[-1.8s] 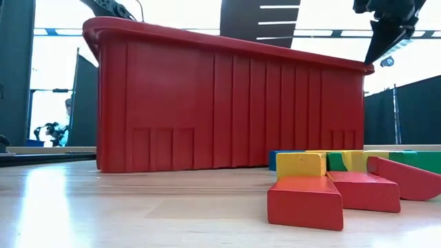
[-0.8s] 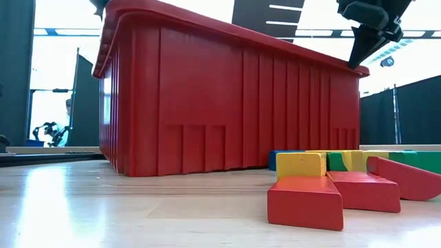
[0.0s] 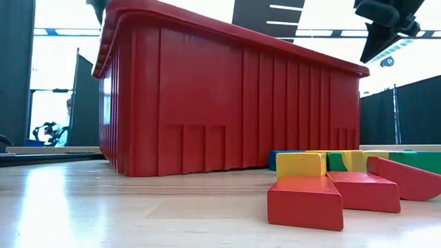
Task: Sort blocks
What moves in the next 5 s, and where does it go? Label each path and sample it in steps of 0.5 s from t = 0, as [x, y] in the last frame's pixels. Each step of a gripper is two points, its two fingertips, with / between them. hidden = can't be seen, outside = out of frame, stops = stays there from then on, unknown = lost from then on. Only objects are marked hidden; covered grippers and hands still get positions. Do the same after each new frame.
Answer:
blue block: [287, 161] [287, 161] [289, 161] [299, 161] [310, 161] [314, 161] stops
left gripper: [123, 59]/[128, 57] [124, 59]/[129, 57] [126, 61]/[132, 59] [129, 67]/[134, 64] [131, 72]/[137, 70] [141, 70]/[146, 68] [151, 64]/[157, 62] [156, 62]/[161, 60] stops
right gripper: [360, 61]/[365, 63] [376, 60]/[380, 61] [372, 56]/[376, 58] [367, 55]/[371, 56] [365, 54]/[368, 55] [355, 49]/[359, 50] [341, 37]/[345, 39] [328, 27]/[333, 31] [316, 19]/[322, 24] [309, 18]/[311, 21] [299, 29]/[305, 32]

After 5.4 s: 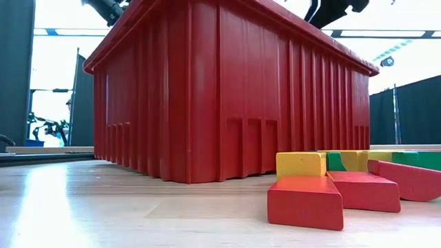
black slotted divider: hidden hidden hidden hidden hidden [274, 25] [272, 26] [270, 27] [265, 27] [259, 26] [255, 26]
left gripper: [157, 62]/[163, 60] [157, 62]/[163, 60] [157, 62]/[163, 60] [157, 62]/[163, 60] [160, 61]/[166, 59] [169, 57]/[176, 55] [179, 52]/[188, 48] [189, 46]/[200, 42] [197, 41]/[210, 36] [203, 36]/[216, 32] [206, 34]/[220, 30]
right gripper: [293, 37]/[303, 41] [284, 46]/[295, 50] [279, 43]/[287, 46] [276, 37]/[280, 39] [271, 28]/[275, 30] outside outside outside outside outside outside

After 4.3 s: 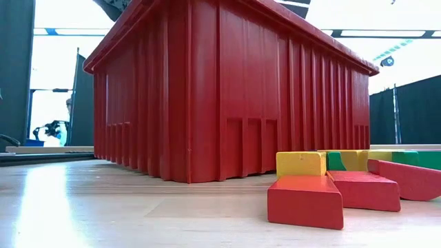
black slotted divider: [260, 26] [257, 26] [253, 26] [248, 26] [249, 26] [249, 26] [252, 25] [252, 22] [252, 19] [251, 17] [244, 14]
left gripper: [201, 37]/[215, 32] [205, 35]/[219, 30] [209, 33]/[222, 28] [212, 31]/[225, 28] [216, 30]/[224, 27] [219, 26]/[223, 24] [221, 25]/[224, 23] [221, 23]/[224, 22] [220, 21]/[223, 19] [219, 18]/[222, 17] [214, 17]/[217, 15]

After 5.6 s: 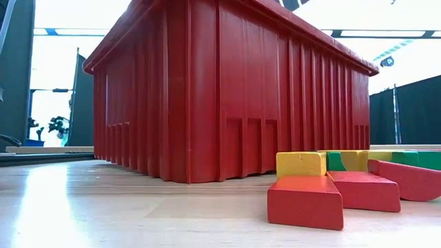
black slotted divider: [251, 14] [267, 12] [259, 19] [265, 17] [271, 15] [273, 14] [271, 14] [269, 14] [265, 17] [257, 23] [253, 26]
left gripper: [219, 17]/[222, 16] [229, 17]/[232, 16] [225, 20]/[227, 19] [229, 19]/[231, 17] [233, 17]/[235, 16] [234, 17]/[237, 15] [233, 17]/[236, 15] [232, 17]/[235, 15] [229, 20]/[231, 18] [223, 26]/[226, 24] [220, 28]/[223, 27]

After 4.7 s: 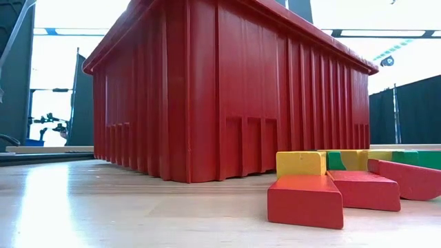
black slotted divider: [254, 26] [252, 26] [257, 28] [257, 29] [256, 29] [259, 30] [272, 35] [273, 42] [273, 45] [273, 43] [271, 41]
left gripper: [220, 28]/[223, 27] [220, 28]/[223, 27] [223, 30]/[226, 29] [223, 32]/[226, 30] [223, 32]/[225, 30] [225, 33]/[228, 32] [232, 39]/[235, 37] [234, 43]/[237, 42] [234, 44]/[237, 43] [234, 43]/[237, 41] [232, 41]/[235, 39]

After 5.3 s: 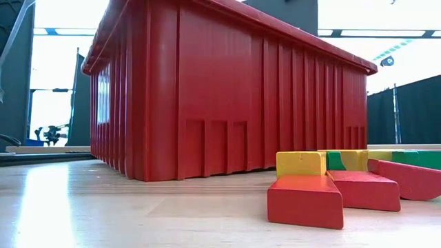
black slotted divider: [268, 39] [261, 32] [256, 24] [253, 16] [253, 8] [255, 7] [258, 14] [271, 36] [269, 46] [256, 39] [255, 28]
left gripper: [231, 39]/[234, 37] [226, 32]/[229, 31] [222, 25]/[225, 24] [219, 18]/[222, 17] [219, 12]/[222, 11] [221, 12]/[224, 10] [224, 18]/[227, 17] [235, 39]/[237, 37] [233, 47]/[236, 45] [222, 39]/[225, 37] [220, 29]/[223, 28]

